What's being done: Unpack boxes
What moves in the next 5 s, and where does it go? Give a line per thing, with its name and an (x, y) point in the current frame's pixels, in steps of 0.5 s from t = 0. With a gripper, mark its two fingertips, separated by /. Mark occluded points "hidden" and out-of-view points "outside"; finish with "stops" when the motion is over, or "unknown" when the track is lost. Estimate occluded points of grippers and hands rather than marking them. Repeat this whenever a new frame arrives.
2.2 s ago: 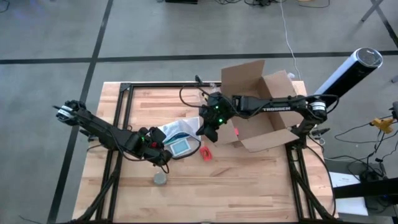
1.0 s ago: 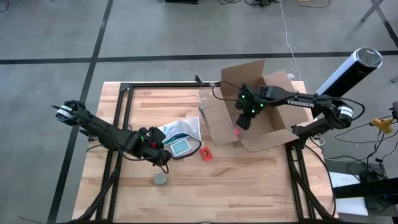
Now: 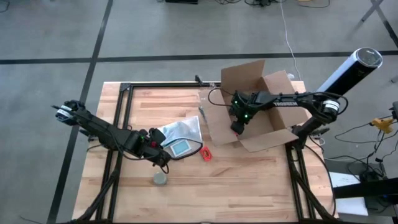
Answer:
robot's right gripper: (232, 131)/(235, 127) (238, 131)/(241, 126) (246, 124)/(249, 118) (245, 127)/(247, 121) (244, 130)/(245, 123) (243, 131)/(244, 124) (245, 127)/(245, 127) (245, 127)/(246, 122) (245, 133)/(248, 123) (240, 136)/(243, 128) (237, 130)/(238, 126)

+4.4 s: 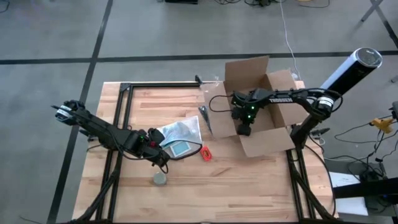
pink highlighter: hidden hidden hidden hidden (225, 105) (204, 122) (190, 142) (186, 149) (185, 152) (182, 151) (182, 145)
robot's right gripper: (240, 135)/(243, 127) (237, 131)/(239, 126) (237, 127)/(239, 123) (237, 118)/(240, 114) (223, 108)/(225, 105) (204, 125)/(205, 121) (189, 147)/(189, 144) (186, 156)/(186, 151) (185, 156)/(184, 152) (180, 153)/(181, 148) (184, 138)/(187, 132)

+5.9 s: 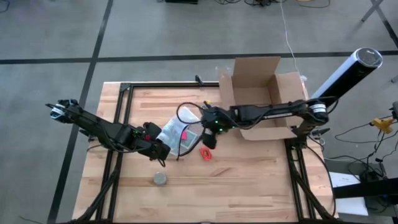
pack of black pens: (208, 121) (208, 121) (209, 120) (210, 120) (212, 120) (213, 121) (214, 121) (214, 121) (218, 148) (218, 150) (218, 154)
robot's right gripper: (200, 138)/(203, 127) (214, 151)/(214, 141) (214, 140)/(216, 132) (215, 140)/(217, 133) (218, 134)/(218, 134) (217, 131)/(217, 131) (215, 134)/(217, 130) (214, 139)/(219, 130) (216, 156)/(218, 149) (215, 167)/(217, 159) (210, 159)/(217, 152)

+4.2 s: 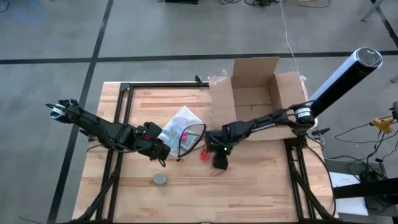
pack of black pens: (218, 148) (218, 152) (218, 156) (216, 157) (215, 158) (211, 155) (203, 146) (201, 142) (199, 141) (193, 134) (192, 127)
red box cutter: (205, 153) (205, 153) (205, 154) (204, 154) (202, 156) (199, 158) stops
robot's right gripper: (217, 165)/(219, 159) (211, 165)/(215, 157) (213, 162)/(222, 155) (214, 160)/(224, 156) (216, 161)/(220, 159) (215, 160)/(215, 160) (202, 148)/(203, 147) (203, 150)/(204, 150) (200, 148)/(200, 148) (193, 135)/(193, 135) (190, 128)/(190, 128)

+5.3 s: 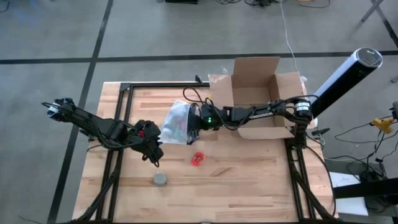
pink highlighter: (182, 127) (183, 125) (185, 122) (185, 121) (186, 120) (186, 120) (186, 120) (187, 120) hidden hidden hidden
pack of black pens: (192, 125) (193, 123) (194, 121) (195, 120) (194, 119) (193, 117) (193, 117) (193, 117) (192, 116) (190, 115) (188, 115)
robot's left gripper: (160, 140)/(162, 143) (163, 134)/(164, 138) (174, 138)/(175, 143) (180, 135)/(181, 140) (189, 140)/(189, 140) (185, 138)/(185, 139) (184, 133)/(186, 142) (183, 133)/(184, 135) (190, 136)/(190, 136) (193, 138)/(193, 138) (194, 136)/(194, 136)
robot's right gripper: (192, 125)/(192, 125) (194, 122)/(195, 122) (194, 121)/(195, 121) (194, 120)/(195, 120) (194, 119)/(194, 119) (193, 119)/(193, 119) (193, 119)/(193, 119) (193, 120)/(193, 120) (193, 118)/(193, 118) (188, 119)/(191, 118) (184, 120)/(189, 118)

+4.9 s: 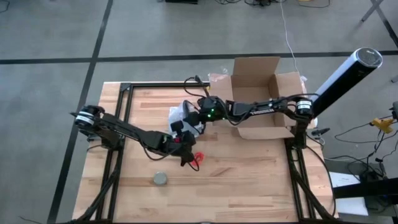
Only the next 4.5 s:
robot's left gripper: (194, 137)/(194, 137) (191, 133)/(191, 133) (185, 130)/(185, 130) (180, 129)/(180, 129) stops
robot's right gripper: (183, 120)/(189, 119) (188, 125)/(192, 123) (197, 134)/(198, 129) (198, 153)/(198, 145) (204, 162)/(203, 154) (204, 161)/(204, 156) stops

